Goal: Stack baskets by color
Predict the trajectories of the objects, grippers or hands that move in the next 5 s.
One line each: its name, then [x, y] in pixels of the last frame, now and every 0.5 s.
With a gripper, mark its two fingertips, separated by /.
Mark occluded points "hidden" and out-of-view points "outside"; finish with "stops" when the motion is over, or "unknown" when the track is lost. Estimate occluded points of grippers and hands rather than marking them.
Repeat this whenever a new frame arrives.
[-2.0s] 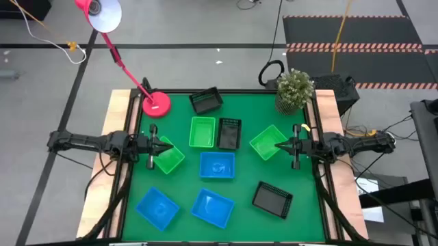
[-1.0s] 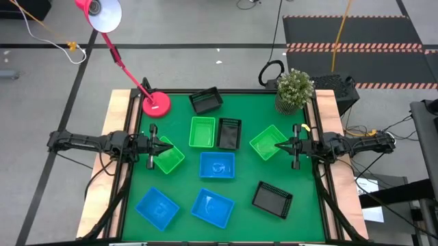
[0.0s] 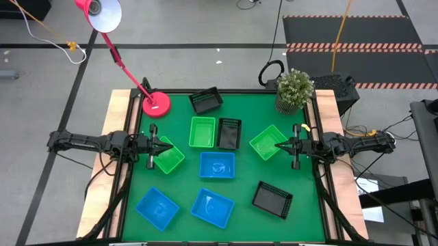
robot's left gripper: [173, 147]/[173, 148] [173, 147]/[173, 148] [173, 147]/[173, 148] [173, 147]/[173, 147] [173, 147]/[173, 147] [173, 146]/[172, 146] [168, 136]/[168, 137] [168, 118]/[168, 118] [205, 114]/[205, 115] [234, 133]/[234, 133] [221, 166]/[221, 166]
robot's right gripper: [274, 146]/[274, 146] [275, 143]/[275, 143] [277, 140]/[277, 140] [285, 125]/[285, 125] [277, 111]/[277, 111] [258, 113]/[258, 113] [253, 116]/[253, 116] [254, 116]/[254, 116] [270, 126]/[270, 126] [298, 139]/[298, 139] [295, 135]/[295, 134]

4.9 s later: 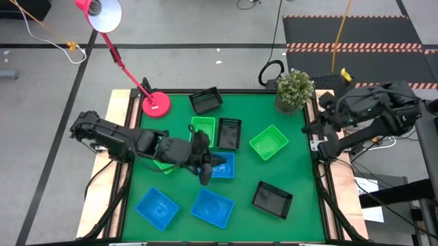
green plastic basket: [269, 142] [269, 142] [269, 142] [269, 142] [269, 142] [269, 142] [269, 143] [268, 141] [268, 142] [268, 147] [261, 135]
robot's left gripper: [226, 161]/[226, 161] [196, 169]/[197, 170] [177, 158]/[178, 158] [177, 154]/[177, 156] [178, 146]/[179, 148] [180, 135]/[180, 136] [180, 127]/[180, 128] [180, 123]/[180, 124] [180, 122]/[180, 123] [179, 121]/[180, 123] [183, 118]/[183, 119]
robot's right gripper: [298, 134]/[299, 133] [271, 147]/[272, 146] [258, 161]/[260, 160] [264, 142]/[267, 141] [269, 142]/[276, 142] [273, 144]/[281, 147] [272, 145]/[280, 148] [271, 145]/[279, 148] [276, 144]/[283, 147] [276, 148]/[276, 148] [269, 134]/[270, 134]

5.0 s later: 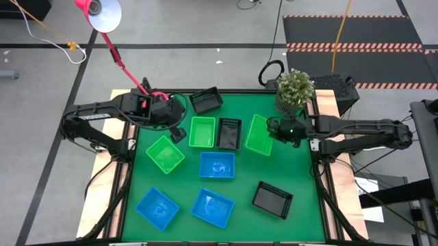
green plastic basket: [261, 135] [263, 118] [249, 101] [243, 92] [240, 90] [237, 89] [221, 85] [198, 78] [186, 79] [191, 94] [201, 104]
robot's left gripper: [183, 118]/[183, 119] [206, 108]/[207, 110] [224, 91]/[232, 100] [226, 86]/[235, 91] [228, 86]/[232, 88] [228, 84]/[229, 85] [212, 79]/[212, 79] [185, 73]/[186, 73] [170, 78]/[170, 78] [180, 92]/[180, 92] [192, 99]/[192, 99]
robot's right gripper: [269, 134]/[270, 134] [271, 113]/[271, 113] [259, 89]/[259, 89] [252, 81]/[252, 81] [252, 81]/[252, 81] [247, 86]/[251, 84] [246, 98]/[244, 93] [251, 105]/[247, 99] [258, 111]/[255, 104] [264, 110]/[260, 100] [263, 110]/[261, 101]

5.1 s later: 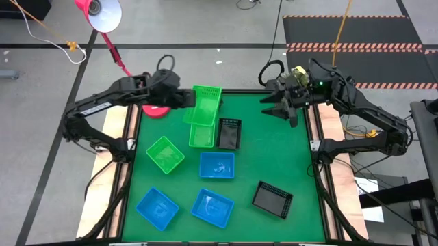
green plastic basket: [203, 105] [205, 107] [204, 121] [203, 127] [202, 129] stops
robot's left gripper: [193, 101]/[193, 101] [195, 103]/[195, 103] [195, 117]/[195, 117] [194, 122]/[194, 122] [193, 125]/[193, 125] [192, 126]/[193, 126] [190, 127]/[194, 127] [190, 127]/[195, 127] [185, 122]/[190, 124] [182, 122]/[187, 123] [180, 121]/[185, 122]
robot's right gripper: [263, 110]/[261, 101] [263, 109]/[261, 102] [262, 105]/[261, 98] [261, 104]/[261, 96] [261, 104]/[261, 96] [261, 104]/[261, 96] [261, 104]/[261, 96] [259, 104]/[260, 99] [252, 92]/[253, 90] [228, 79]/[232, 77] [218, 82]/[225, 79]

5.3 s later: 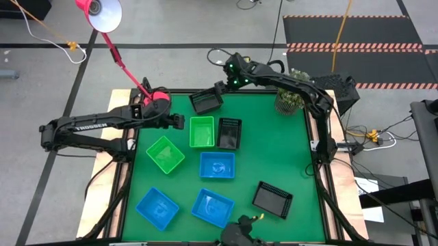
black plastic basket: [206, 100] [206, 100] [206, 100] [206, 100] [207, 100] [208, 100] [210, 96] [219, 89] [233, 93] [237, 103] [236, 115]
robot's left gripper: [180, 119]/[185, 120] [179, 118]/[184, 119] [179, 118]/[184, 119] [179, 118]/[184, 119] [180, 118]/[185, 119] [180, 118]/[185, 119] [180, 118]/[185, 119] [180, 118]/[184, 120] [181, 120]/[185, 122] [184, 126]/[188, 128] [186, 131]/[190, 134]
robot's right gripper: [217, 90]/[225, 87] [214, 94]/[222, 92] [218, 91]/[226, 90] [218, 96]/[226, 95] [220, 96]/[224, 95] [222, 98]/[224, 97] [222, 96]/[222, 96] [232, 84]/[232, 84] [247, 85]/[247, 85] [246, 97]/[246, 97] [246, 104]/[246, 104]

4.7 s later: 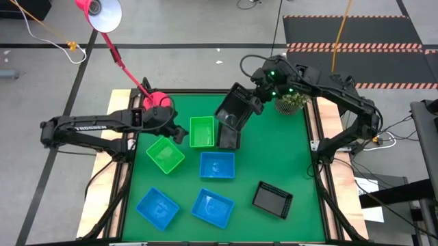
black plastic basket: [236, 107] [233, 117] [229, 122] [230, 125] [230, 128] [231, 130] stops
robot's right gripper: [246, 98]/[246, 98] [241, 104]/[241, 104] [231, 111]/[231, 111] [232, 113]/[232, 113] [233, 115]/[233, 115] [234, 118]/[234, 118] [234, 119]/[234, 119] [234, 121]/[234, 117] [235, 113]/[237, 106] [239, 110]/[241, 106] [240, 117]/[240, 117]

